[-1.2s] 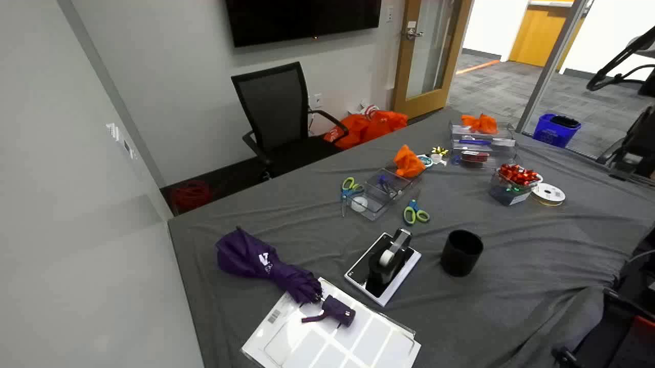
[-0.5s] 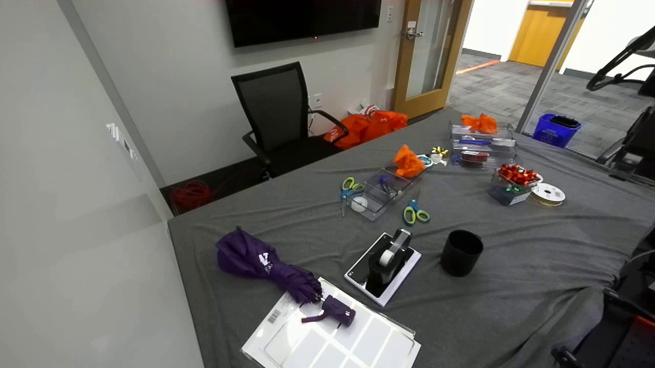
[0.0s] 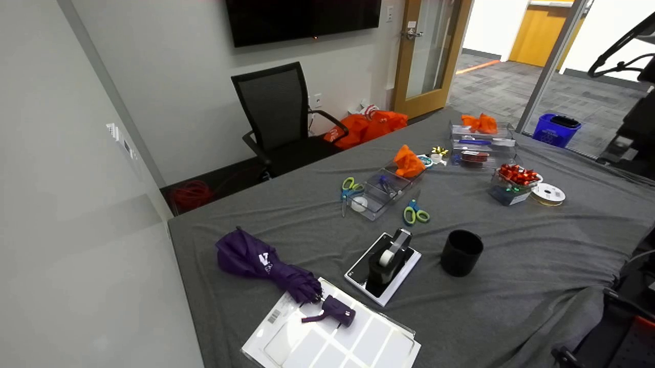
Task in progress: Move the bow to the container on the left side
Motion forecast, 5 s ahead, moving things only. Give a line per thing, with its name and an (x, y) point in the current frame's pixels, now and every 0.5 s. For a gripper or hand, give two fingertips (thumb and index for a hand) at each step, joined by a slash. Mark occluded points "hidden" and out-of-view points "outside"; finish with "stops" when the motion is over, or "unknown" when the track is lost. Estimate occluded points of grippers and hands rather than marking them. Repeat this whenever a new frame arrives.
gripper: (609, 152)/(607, 158) (580, 121)/(564, 122) (561, 120)/(540, 122) (562, 118)/(541, 120) (553, 130)/(530, 132) (537, 149)/(513, 151) (526, 156)/(502, 159) (522, 154)/(501, 162) (520, 161)/(503, 171) (515, 168)/(507, 173) (511, 170)/(511, 170)

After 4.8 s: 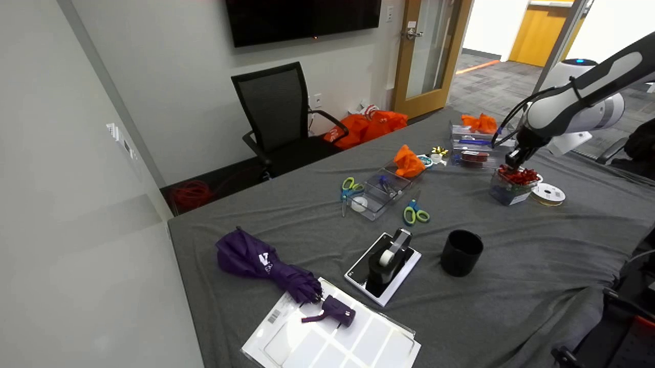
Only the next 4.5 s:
shiny red gift bow: (509, 173) (510, 164) (480, 147) (433, 138) (422, 142) (409, 154) (391, 174) (383, 192) (379, 200) (374, 208)
human hand: outside outside (625, 106)/(619, 116) (597, 117)/(592, 128) (653, 89)/(647, 99) (640, 106)/(632, 114) (624, 123)/(618, 132) (619, 130)/(613, 139) outside outside
gripper: (512, 170)/(509, 172) (514, 162)/(513, 163) (485, 143)/(485, 143) (437, 137)/(437, 137) (427, 140)/(427, 140) (414, 148)/(414, 148) (396, 174)/(395, 174) (388, 191)/(388, 190) (391, 196)/(380, 191) (401, 189)/(378, 181)

